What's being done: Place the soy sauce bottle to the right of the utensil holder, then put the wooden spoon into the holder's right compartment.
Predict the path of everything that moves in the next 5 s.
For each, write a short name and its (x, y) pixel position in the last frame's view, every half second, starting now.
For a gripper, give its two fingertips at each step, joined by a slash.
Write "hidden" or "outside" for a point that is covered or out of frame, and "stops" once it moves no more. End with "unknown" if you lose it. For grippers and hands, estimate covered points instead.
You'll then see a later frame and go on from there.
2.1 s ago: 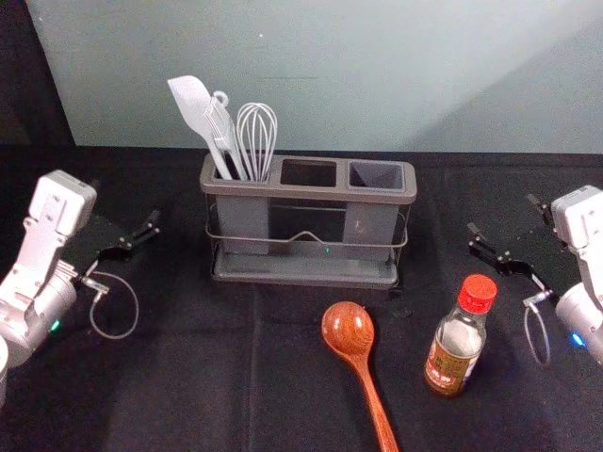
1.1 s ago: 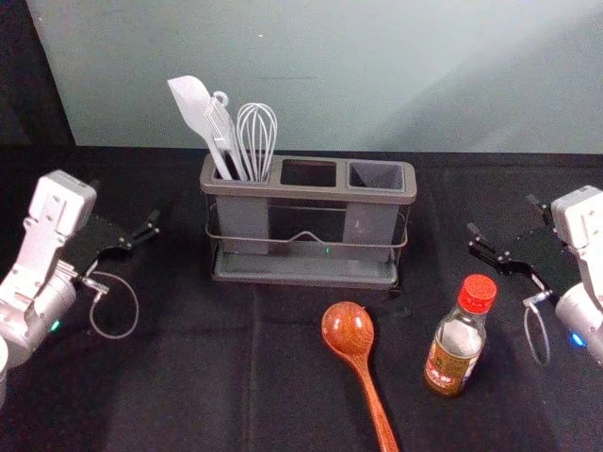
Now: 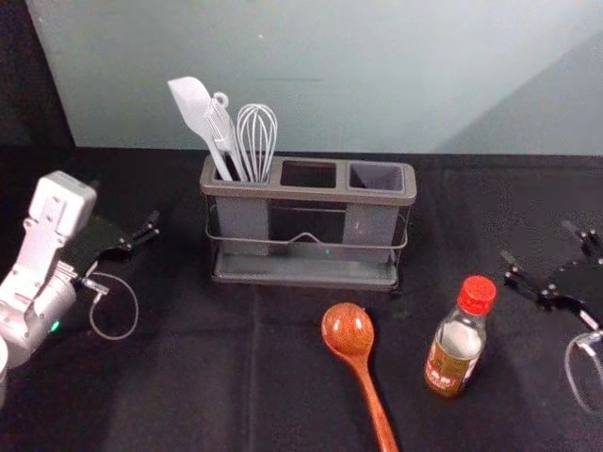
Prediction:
soy sauce bottle with red cap: (458, 339) (458, 339) (458, 339) (458, 339) (458, 339) (458, 339) (467, 329) (471, 306) (466, 279) (462, 251) (455, 234)
robot's right gripper: (501, 257)/(558, 227) (517, 270)/(573, 236) (494, 256)/(550, 216) (447, 294)/(497, 251) (430, 305)/(478, 263) (438, 295)/(466, 271) (451, 285)/(470, 269) (474, 263)/(494, 247) (474, 235)/(494, 220) (457, 202)/(476, 189) (438, 184)/(457, 172)

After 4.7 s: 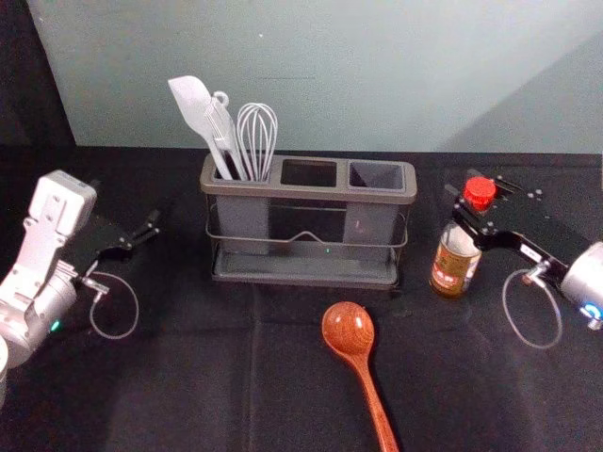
soy sauce bottle with red cap: (461, 240) (451, 230) (443, 222) (437, 222) (430, 226) stops
robot's right gripper: (447, 193)/(466, 180) (438, 177)/(457, 166) (436, 175)/(455, 165) (432, 171)/(452, 162) (438, 157)/(482, 138) (468, 144)/(521, 122) (417, 196)/(468, 162) (352, 305)/(394, 257) (349, 327)/(390, 279) (349, 327)/(391, 280) (347, 338)/(401, 302)

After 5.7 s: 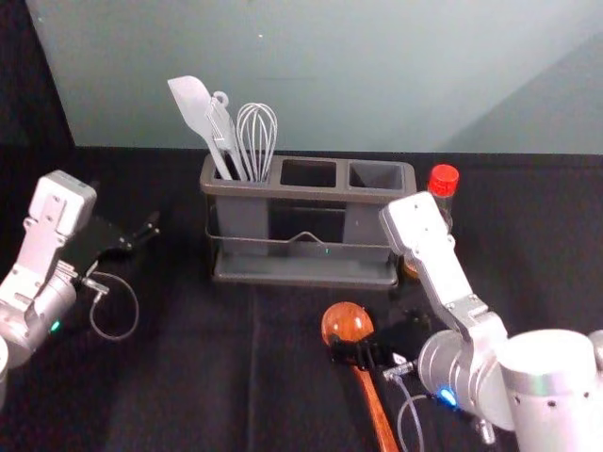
wooden spoon: (361, 371) (361, 371) (361, 371) (361, 371) (361, 371) (361, 371) (363, 365) (372, 344) (385, 304) (399, 271) (403, 265)
robot's right gripper: (334, 344)/(391, 317) (328, 335)/(382, 307) (323, 337)/(375, 307) (322, 344)/(374, 314) (319, 349)/(370, 318) (320, 347)/(370, 318) (323, 341)/(367, 318) (327, 313)/(372, 285) (337, 270)/(385, 232) (358, 233)/(415, 193) (359, 232)/(416, 192)

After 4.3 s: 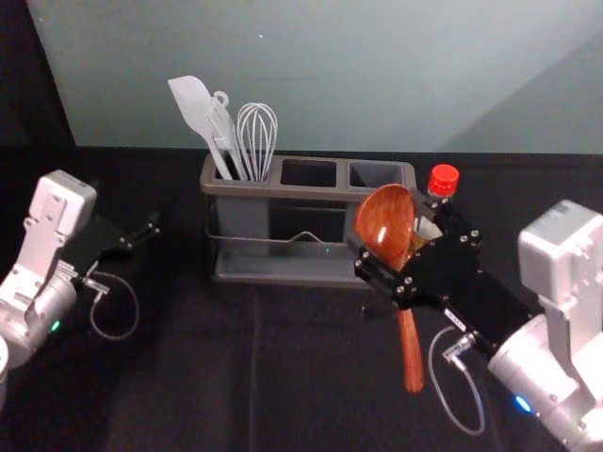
wooden spoon: (398, 274) (402, 266) (404, 264) (397, 195) (390, 126) (380, 112) (371, 97) (361, 83) (363, 120) (366, 153) (367, 165)
robot's right gripper: (352, 240)/(407, 200) (359, 232)/(417, 192) (362, 229)/(420, 189) (373, 149)/(434, 105) (348, 95)/(403, 49) (327, 69)/(376, 19) (320, 40)/outside (321, 55)/(373, 12) (326, 97)/(376, 59) (331, 120)/(380, 86) (332, 135)/(381, 101)

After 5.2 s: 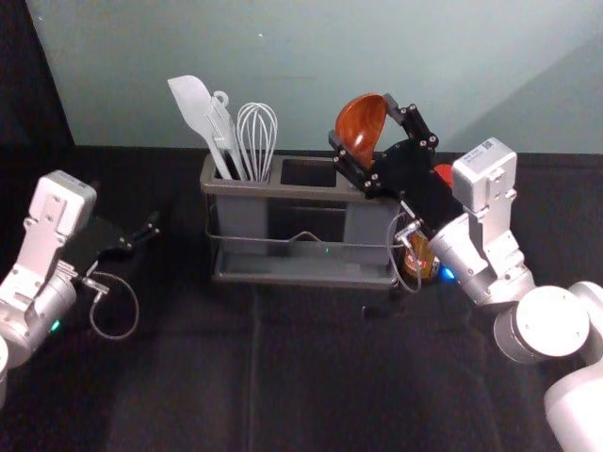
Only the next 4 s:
robot's right gripper: (332, 137)/(381, 104) (339, 117)/(401, 79) (365, 63)/(438, 21) (400, 76)/(477, 31) (491, 117)/(571, 87) (516, 192)/(588, 171) (501, 231)/(565, 210) (483, 219)/(544, 194) (484, 220)/(545, 195)

